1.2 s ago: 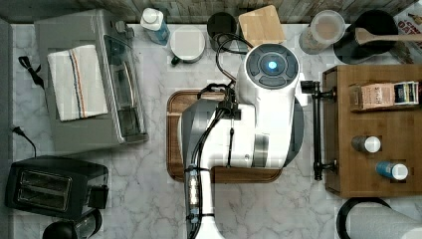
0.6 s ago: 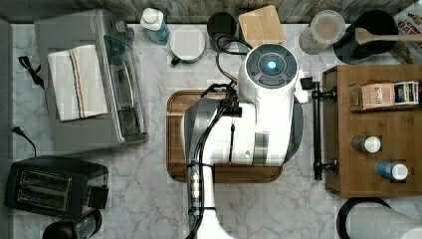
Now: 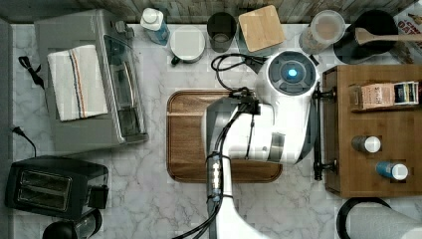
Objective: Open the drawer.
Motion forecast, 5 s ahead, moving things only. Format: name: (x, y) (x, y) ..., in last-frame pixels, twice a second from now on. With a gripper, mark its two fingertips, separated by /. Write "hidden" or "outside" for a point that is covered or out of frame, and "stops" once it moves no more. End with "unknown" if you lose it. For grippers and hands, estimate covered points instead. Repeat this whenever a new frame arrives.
wooden drawer with black handle: (365, 131) (365, 131) (365, 131) (365, 131) (365, 131) (365, 131) (365, 131) (361, 131) (347, 131) (320, 132) (303, 132)
gripper: (281, 105)/(249, 100) (315, 110)/(283, 106) (334, 131)/(304, 126) (335, 126)/(305, 125) (329, 121)/(299, 121) (323, 123)/(296, 120) (321, 127)/(294, 124) (317, 128)/(290, 126) (303, 127)/(278, 123) (270, 126)/(244, 121) (255, 127)/(230, 123)

